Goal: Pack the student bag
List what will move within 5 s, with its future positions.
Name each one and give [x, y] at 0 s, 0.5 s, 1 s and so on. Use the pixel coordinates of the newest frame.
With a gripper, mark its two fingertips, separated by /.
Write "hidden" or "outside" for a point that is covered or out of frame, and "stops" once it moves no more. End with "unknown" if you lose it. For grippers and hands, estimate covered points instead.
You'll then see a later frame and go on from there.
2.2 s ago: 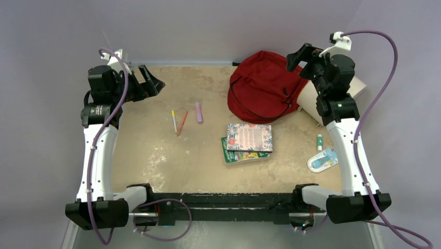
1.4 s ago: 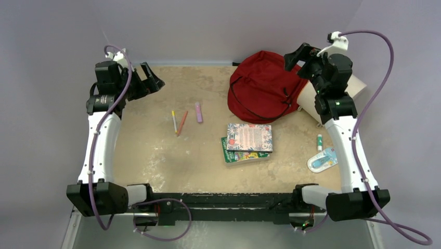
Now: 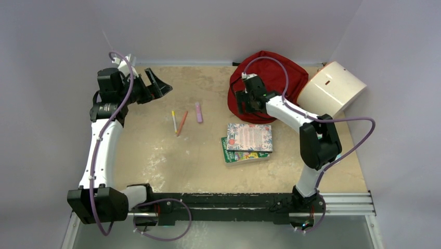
red backpack: [267, 87] [267, 87] [266, 86] [261, 83] [256, 84] [254, 88] [252, 92] [251, 94] stops
robot's left gripper: [156, 92]/[171, 87] [157, 94]/[171, 88] [160, 96]/[172, 90] [170, 89]/[182, 84] [199, 85]/[209, 80] [211, 86]/[219, 81] [219, 93]/[222, 91] [219, 101]/[220, 101] [218, 105]/[219, 105] stops
robot's right gripper: [241, 111]/[257, 107] [241, 111]/[254, 109] [245, 109]/[246, 109] [238, 83]/[238, 83] [235, 80]/[235, 80] [233, 90]/[233, 90] [232, 94]/[232, 94] [250, 89]/[257, 90] [269, 109]/[275, 111] [271, 112]/[276, 114] [273, 114]/[273, 114]

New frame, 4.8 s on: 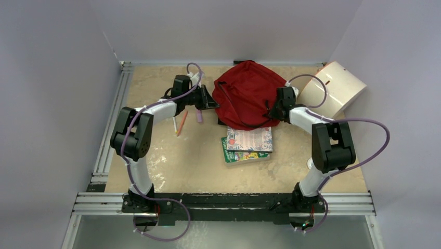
robot's left gripper: [219, 106]/[220, 106] [219, 107]/[220, 107] [219, 108]/[220, 107] [202, 97]/[208, 94] [193, 83]/[201, 76] [175, 71]/[185, 63] [208, 81]/[217, 76] [241, 105]/[249, 101] [252, 111]/[259, 107] [254, 117]/[261, 113] [256, 119]/[263, 115]
robot's right gripper: [272, 114]/[274, 115] [276, 108]/[276, 108] [276, 105]/[276, 105] [275, 102]/[275, 102] [273, 100]/[273, 100] [273, 98]/[273, 98] [272, 98]/[272, 98] [272, 110]/[272, 110] [273, 104]/[273, 104] [271, 112]/[271, 112] [271, 112]/[271, 112]

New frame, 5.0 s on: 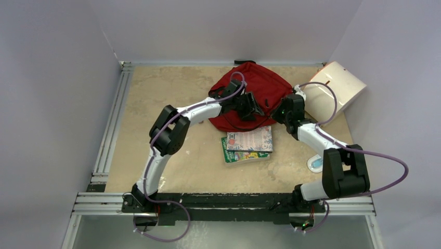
robot's left gripper: [257, 119]/[264, 114] [259, 118]/[265, 113] [263, 117]/[267, 113] [266, 116]/[267, 116] [264, 112]/[264, 112] [259, 113]/[259, 113] [253, 109]/[253, 109] [238, 109]/[239, 109] [218, 101]/[219, 101] [217, 99]/[217, 100] [223, 101]/[224, 101]
robot's right gripper: [271, 112]/[271, 112] [270, 113]/[270, 113] [270, 113]/[270, 113] [270, 113]/[270, 113] [273, 114]/[273, 114] [274, 114]/[274, 114] [276, 111]/[276, 111] [278, 109]/[278, 109] [279, 109]/[279, 109] [281, 102]/[285, 104] [261, 97]/[269, 99]

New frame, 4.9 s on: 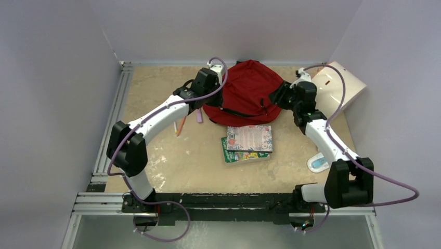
robot's left gripper: [223, 101]/[223, 101] [224, 101]/[225, 101] [225, 100]/[225, 100] [226, 101]/[226, 101] [225, 100]/[226, 100] [223, 94]/[224, 94] [213, 84]/[214, 84] [208, 74]/[209, 74] [213, 74]/[214, 74] [217, 74]/[218, 74] [220, 75]/[221, 75]
robot's right gripper: [269, 95]/[276, 97] [236, 107]/[246, 104] [226, 115]/[235, 109] [227, 113]/[236, 108] [231, 110]/[233, 109] [236, 113]/[236, 113] [239, 114]/[239, 114] [242, 114]/[242, 114] [240, 114]/[244, 113] [227, 101]/[237, 98] [220, 100]/[230, 97]

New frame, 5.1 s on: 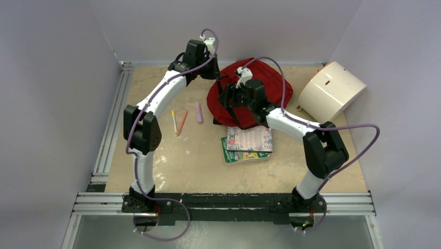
red backpack: [249, 94] [249, 94] [249, 94] [247, 95] [246, 96] [246, 97] [244, 98] [241, 99] stops
robot's left gripper: [221, 75]/[222, 76] [223, 76]/[224, 76] [223, 72]/[224, 72] [227, 69]/[227, 69] [227, 72]/[228, 72] [227, 75]/[227, 75] [216, 72]/[216, 72] [214, 71]/[216, 71] [207, 69]/[215, 69] [195, 91]/[204, 89] [197, 109]/[206, 106]
robot's right gripper: [218, 98]/[229, 96] [218, 96]/[223, 95] [222, 98]/[222, 98] [221, 101]/[221, 101] [221, 101]/[221, 101] [224, 100]/[224, 100] [225, 102]/[225, 102] [223, 104]/[223, 104] [223, 104]/[223, 104] [217, 104]/[225, 100] [225, 110]/[235, 106]

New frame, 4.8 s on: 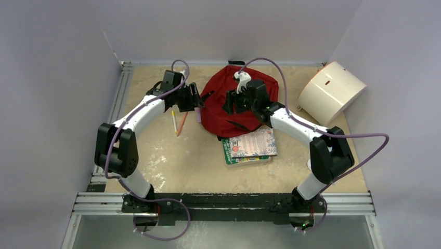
robot's left gripper: [195, 108]/[204, 106] [202, 113]/[203, 113] [203, 118]/[204, 118] [205, 117]/[205, 117] [205, 118]/[205, 117] [205, 117]/[205, 117] [205, 117]/[205, 117] [205, 117]/[206, 117] [205, 118]/[205, 117] [206, 115]/[207, 115] [208, 109]/[213, 108]
robot's right gripper: [223, 107]/[233, 103] [224, 115]/[234, 109] [217, 121]/[228, 113] [220, 122]/[231, 114] [231, 126]/[242, 120] [233, 124]/[240, 120] [239, 110]/[239, 110] [259, 79]/[259, 79] [270, 77]/[270, 77] [266, 80]/[274, 81] [268, 72]/[279, 74]

